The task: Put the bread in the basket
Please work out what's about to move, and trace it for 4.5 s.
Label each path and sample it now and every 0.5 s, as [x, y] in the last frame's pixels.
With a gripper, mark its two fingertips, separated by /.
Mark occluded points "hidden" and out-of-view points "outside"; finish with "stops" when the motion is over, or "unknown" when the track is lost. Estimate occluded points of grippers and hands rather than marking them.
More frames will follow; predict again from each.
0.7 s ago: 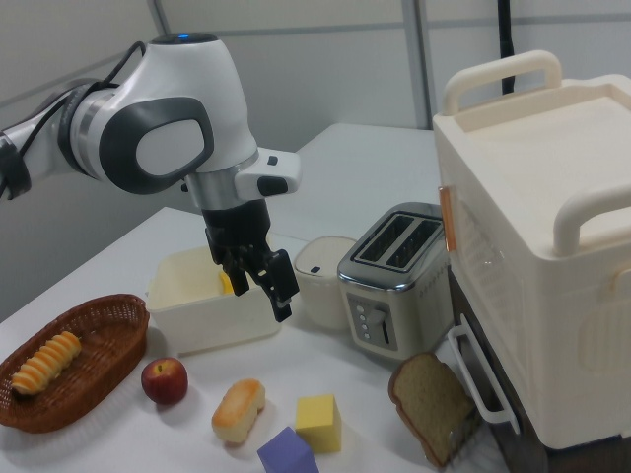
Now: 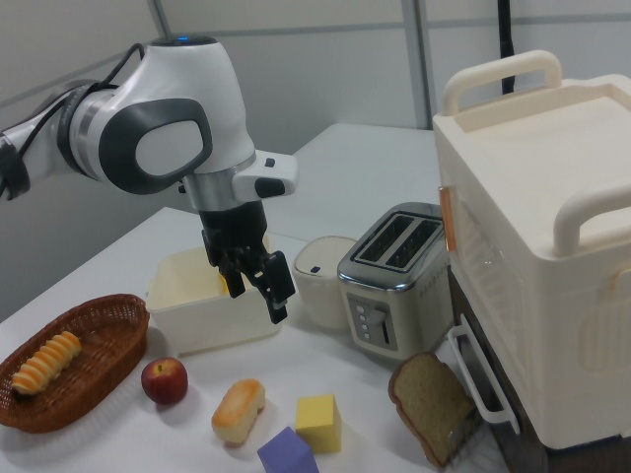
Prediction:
small golden bread roll: [239, 410] [239, 410] [233, 410] [226, 410] [197, 392] [154, 364] [111, 336] [90, 334] [83, 348] [76, 361]
gripper: [280, 319]/[241, 296] [259, 342]/[221, 323] [261, 377]/[220, 364] [246, 418]/[204, 410] [240, 423]/[219, 419] [209, 362]/[202, 361] [127, 325]/[118, 324] [97, 353]/[72, 352] [110, 327]/[81, 324] [198, 295]/[168, 280]

